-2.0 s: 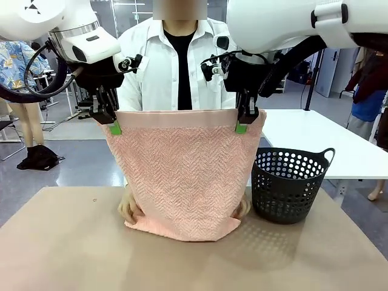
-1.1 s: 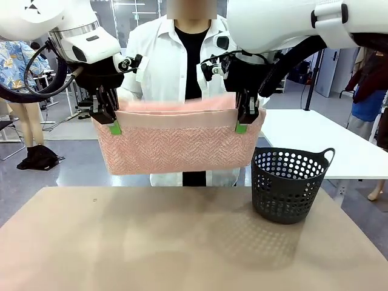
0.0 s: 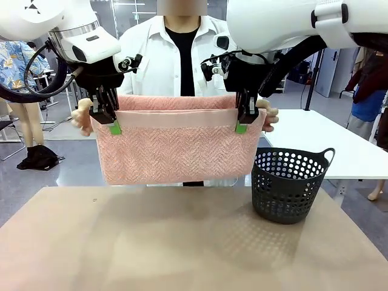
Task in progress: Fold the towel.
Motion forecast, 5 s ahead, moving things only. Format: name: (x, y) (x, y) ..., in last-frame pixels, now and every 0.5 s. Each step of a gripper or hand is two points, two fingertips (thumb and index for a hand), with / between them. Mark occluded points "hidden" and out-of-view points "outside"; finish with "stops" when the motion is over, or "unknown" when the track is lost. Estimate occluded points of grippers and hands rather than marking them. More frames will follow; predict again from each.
pink towel: (179, 141) (178, 149) (178, 149) (179, 147) (181, 145) (179, 145) (172, 144) (165, 192) (149, 222) (154, 223) (171, 223)
hand on the left: (96, 103)/(89, 115) (97, 115)/(102, 127) (97, 115)/(102, 126) (99, 114)/(105, 125) (102, 113)/(109, 124) (97, 110)/(106, 119) (102, 118)/(108, 130) (115, 172)/(106, 181) (112, 203)/(97, 204) (148, 197)/(141, 202) (184, 194)/(178, 208)
hand on the right: (257, 104)/(270, 113) (261, 115)/(253, 123) (261, 115)/(252, 123) (260, 113)/(251, 123) (259, 112)/(251, 123) (258, 111)/(250, 121) (239, 119)/(233, 132) (217, 170)/(224, 180) (197, 204)/(209, 212) (194, 206)/(200, 215) (195, 203)/(202, 214)
robot's left gripper: (118, 133)/(119, 132) (118, 133)/(119, 132) (118, 133)/(119, 132) (114, 136)/(121, 120) (112, 118)/(118, 100) (75, 59)/(72, 38) outside outside outside stops
robot's right gripper: (240, 131)/(240, 132) (240, 131)/(240, 132) (240, 131)/(240, 132) (239, 125)/(241, 136) (241, 100)/(243, 118) (296, 40)/(288, 57) outside outside outside stops

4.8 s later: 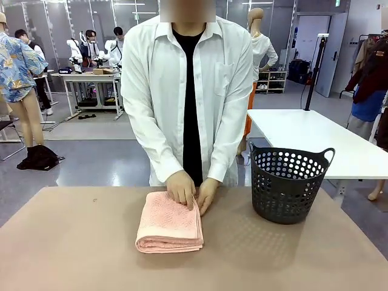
pink towel: (170, 223) (172, 222) (177, 235) (179, 241) stops
black perforated basket: (287, 184) (287, 184) (287, 184) (287, 184) (287, 184) (287, 161) (293, 127) (298, 115) stops
hand on the left: (194, 194)/(191, 209) (168, 194)/(159, 208) (166, 203)/(155, 219) (153, 197)/(149, 210) (211, 158)/(210, 181) (254, 129)/(257, 148) (282, 109)/(288, 118) (297, 102)/(304, 106) (282, 128)/(284, 132) (255, 167)/(250, 171) (254, 171)/(251, 176)
hand on the right: (198, 205)/(201, 215) (191, 200)/(203, 213) (198, 204)/(211, 217) (217, 186)/(219, 193) (260, 161)/(265, 168) (271, 135)/(279, 141) outside outside outside outside outside
robot's left gripper: outside outside outside outside outside outside outside outside outside (56, 159)/(39, 166) (112, 197)/(92, 207)

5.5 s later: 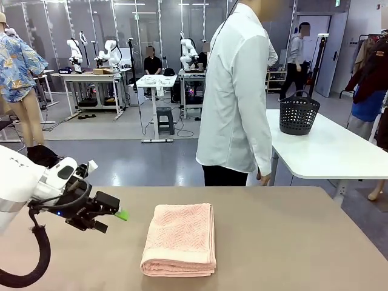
pink towel: (179, 241) (179, 241) (179, 241) (179, 241) (179, 241) (179, 241) (180, 241) (181, 241) (183, 240) (167, 239) (139, 238)
hand on the left: (259, 179)/(262, 186) (258, 169)/(255, 177) (256, 155)/(254, 162) (251, 157)/(247, 161) (252, 150)/(249, 154) (249, 149)/(246, 154) (246, 150)/(243, 154) (245, 152)/(241, 156) (244, 154)/(240, 158) (245, 156)/(241, 160) (247, 157)/(243, 161)
robot's left gripper: (128, 218)/(109, 229) (126, 215)/(107, 225) (130, 220)/(110, 229) (144, 225)/(127, 236) (157, 226)/(141, 238) (165, 227)/(149, 239) (166, 234)/(165, 236) (168, 234)/(166, 236) (170, 230)/(168, 232) (170, 231)/(167, 233) (147, 227)/(145, 229)

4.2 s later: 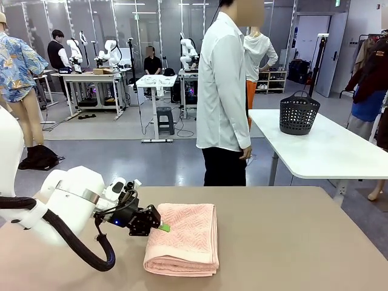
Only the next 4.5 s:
pink towel: (183, 240) (156, 239) (129, 238) (75, 239) (49, 243) (46, 245) stops
hand on the left: (244, 155)/(239, 159) (246, 156)/(241, 160) (248, 158)/(243, 162) (248, 159)/(244, 163) (248, 159)/(244, 163) (248, 159)/(244, 164) (248, 159)/(243, 164) (247, 159)/(242, 164) (248, 159)/(244, 164) (250, 159)/(245, 164)
robot's left gripper: (170, 231)/(167, 233) (169, 231)/(166, 233) (122, 224)/(120, 226) (61, 223)/(59, 226) (36, 227)/(29, 232) (36, 225)/(19, 235) (29, 220)/(7, 230) (23, 209)/(1, 218) (24, 212)/(2, 222) (24, 212)/(2, 222)

